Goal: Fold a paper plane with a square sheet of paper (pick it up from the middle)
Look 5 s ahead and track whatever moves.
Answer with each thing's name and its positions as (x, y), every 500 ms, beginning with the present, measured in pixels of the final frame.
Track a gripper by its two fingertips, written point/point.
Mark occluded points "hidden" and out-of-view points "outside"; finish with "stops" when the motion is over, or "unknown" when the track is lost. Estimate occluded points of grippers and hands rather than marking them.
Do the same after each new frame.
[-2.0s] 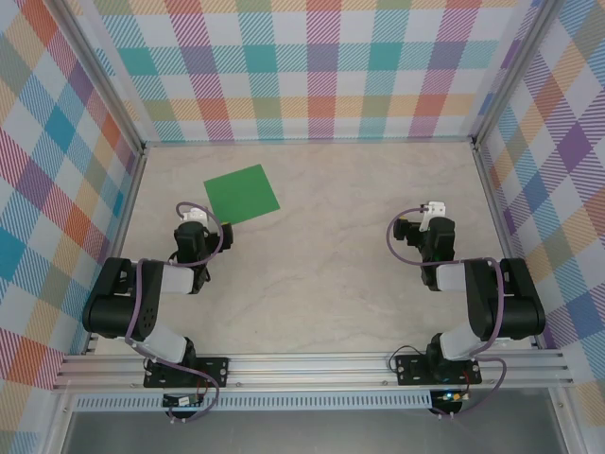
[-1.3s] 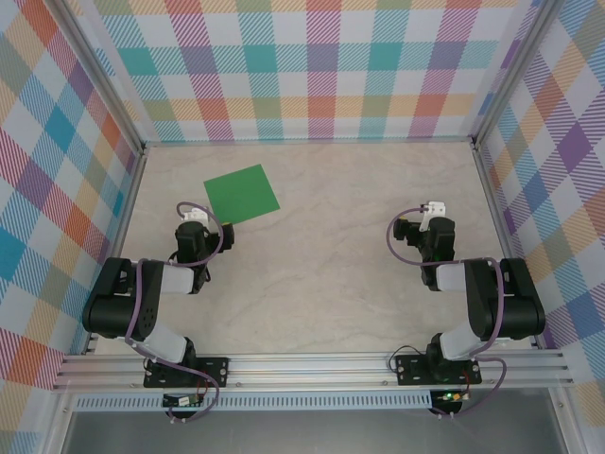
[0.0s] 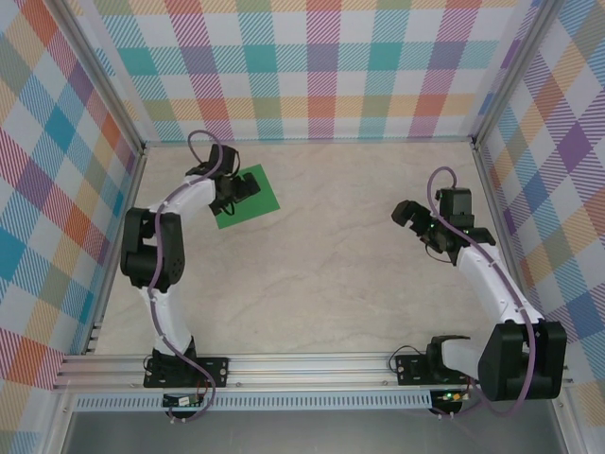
green sheet of paper: (241, 195) (261, 208) (280, 221) (300, 234) (300, 234) (306, 240) (333, 265) stops
robot's left gripper: (226, 205)/(252, 190) (238, 213)/(263, 199) (269, 228)/(294, 217) (297, 252)/(324, 240) (231, 233)/(254, 210) (220, 259)/(242, 234) (221, 262)/(242, 237) (222, 264)/(244, 239) stops
robot's right gripper: (398, 214)/(424, 232) (396, 215)/(420, 235) (396, 219)/(420, 240) (374, 229)/(400, 246) (291, 229)/(318, 236) (286, 239)/(313, 244) (316, 269)/(347, 271) (315, 260)/(346, 251) (318, 265)/(348, 255) stops

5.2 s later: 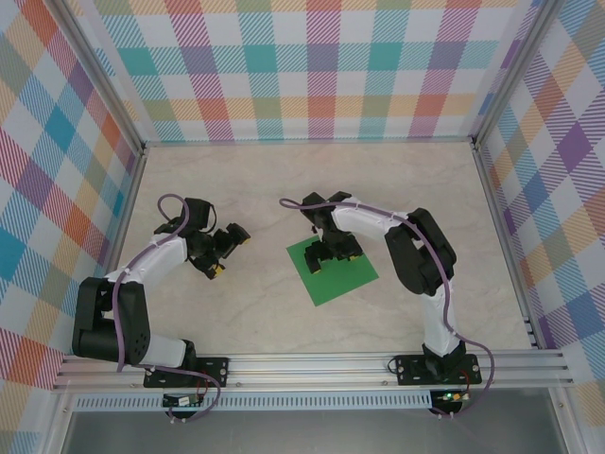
green sheet of paper: (333, 265) (333, 265) (334, 265) (336, 264) (337, 262) (319, 258) (314, 258) (321, 258) (326, 261) (330, 263) (332, 262)
robot's left gripper: (225, 266)/(247, 242) (226, 268)/(248, 244) (226, 268)/(248, 244) (226, 268)/(248, 244) (227, 268)/(249, 244) (241, 262)/(261, 239) (253, 261)/(273, 240) (261, 265)/(281, 246) (275, 261)/(293, 246) (290, 260)/(306, 248) (301, 258)/(314, 250)
robot's right gripper: (319, 269)/(348, 259) (320, 270)/(348, 260) (321, 269)/(348, 260) (325, 267)/(348, 260) (329, 264)/(339, 262) (299, 251)/(307, 254) (312, 258)/(329, 263) (321, 255)/(342, 258) (333, 256)/(350, 260) (339, 260)/(354, 264) (341, 259)/(356, 264)

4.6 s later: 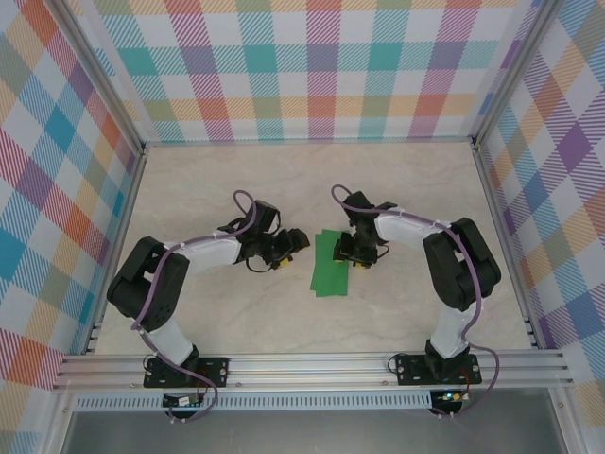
robot's left gripper: (293, 258)/(308, 247) (302, 259)/(314, 252) (305, 255)/(315, 249) (302, 252)/(312, 246) (300, 252)/(310, 246) (305, 257)/(314, 252) (317, 254)/(320, 252) (325, 256)/(325, 256) (324, 261)/(324, 261) stops
robot's right gripper: (340, 260)/(354, 264) (341, 259)/(356, 264) (342, 259)/(356, 265) (342, 260)/(357, 265) (342, 262)/(357, 268) (342, 262)/(357, 268) (342, 263)/(357, 269) (342, 263)/(357, 269) (342, 263)/(357, 269) (342, 255)/(360, 262) (335, 248)/(336, 248)

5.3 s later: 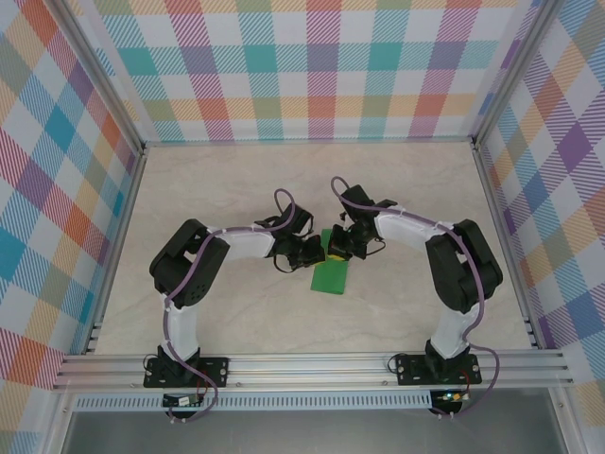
robot's right gripper: (331, 256)/(331, 256) (331, 259)/(331, 259) (338, 262)/(338, 262) (356, 266)/(356, 266) (340, 251)/(340, 251) (342, 255)/(342, 255) (361, 245)/(361, 245) (338, 248)/(338, 248) (359, 238)/(359, 238) (342, 237)/(342, 237) (348, 236)/(348, 236)

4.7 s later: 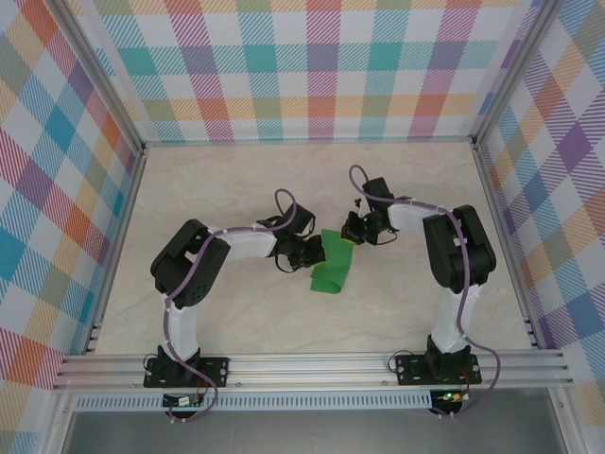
robot's left gripper: (321, 266)/(321, 266) (321, 266)/(321, 266) (321, 266)/(321, 266) (321, 266)/(321, 266) (321, 266)/(321, 266) (321, 266)/(321, 266) (321, 266)/(321, 266) (321, 266)/(321, 266) (321, 265)/(321, 265) (315, 256)/(315, 256) (308, 249)/(308, 249)
robot's right gripper: (342, 238)/(342, 238) (355, 232)/(355, 232) (335, 264)/(335, 264) (333, 277)/(333, 277) (337, 283)/(337, 283) (346, 293)/(346, 293) (331, 268)/(331, 268) (339, 286)/(339, 286) (352, 287)/(352, 287) (348, 252)/(348, 252) (335, 241)/(335, 241)

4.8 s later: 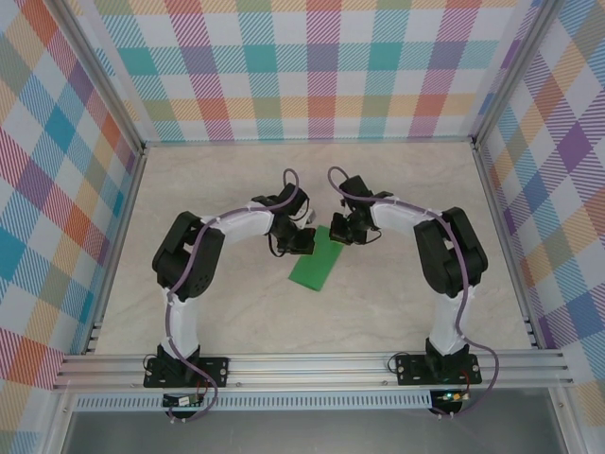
green sheet of paper: (319, 257) (326, 261) (332, 265) stops
robot's left gripper: (310, 253)/(310, 253) (303, 255)/(304, 254) (321, 275)/(321, 275) (334, 274)/(334, 274) (334, 274)/(334, 274) (334, 278)/(334, 278) (334, 280)/(334, 280) stops
robot's right gripper: (334, 239)/(334, 239) (352, 253)/(352, 253) (346, 266)/(346, 266) (344, 275)/(344, 275) stops

